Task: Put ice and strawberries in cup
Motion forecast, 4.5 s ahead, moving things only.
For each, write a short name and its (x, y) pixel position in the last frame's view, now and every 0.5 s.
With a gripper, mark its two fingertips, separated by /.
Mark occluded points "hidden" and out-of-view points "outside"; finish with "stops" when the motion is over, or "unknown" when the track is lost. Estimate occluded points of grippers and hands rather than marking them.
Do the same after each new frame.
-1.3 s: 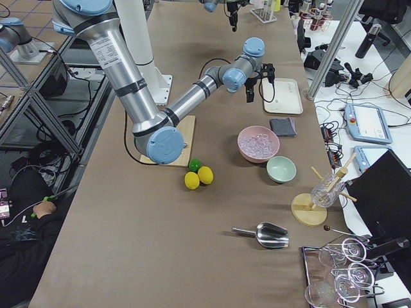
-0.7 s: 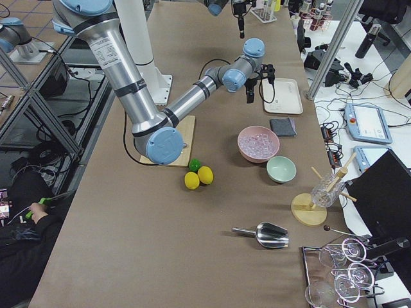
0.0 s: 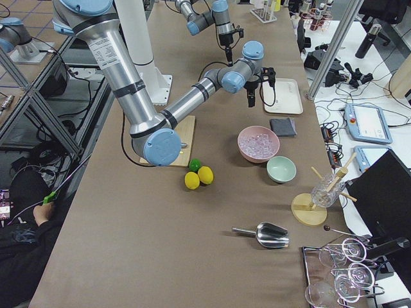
green-handled reacher stick: (73, 173) (67, 184) (66, 185) (68, 179) (65, 171) (63, 162) (60, 158) (58, 157) (60, 157) (62, 158)
robot's left gripper: (230, 67)/(229, 69) (230, 73)/(230, 75) (232, 75)/(232, 77) (236, 70)/(235, 75) (251, 48)/(248, 54) (255, 18)/(254, 24) outside outside outside outside
robot's right gripper: (249, 92)/(250, 106) (249, 92)/(250, 107) (248, 93)/(250, 108) (248, 94)/(250, 108) (249, 99)/(251, 114) (253, 121)/(256, 137) (247, 167)/(250, 187) (227, 205)/(227, 229) (224, 209)/(223, 234) (228, 207)/(227, 230)

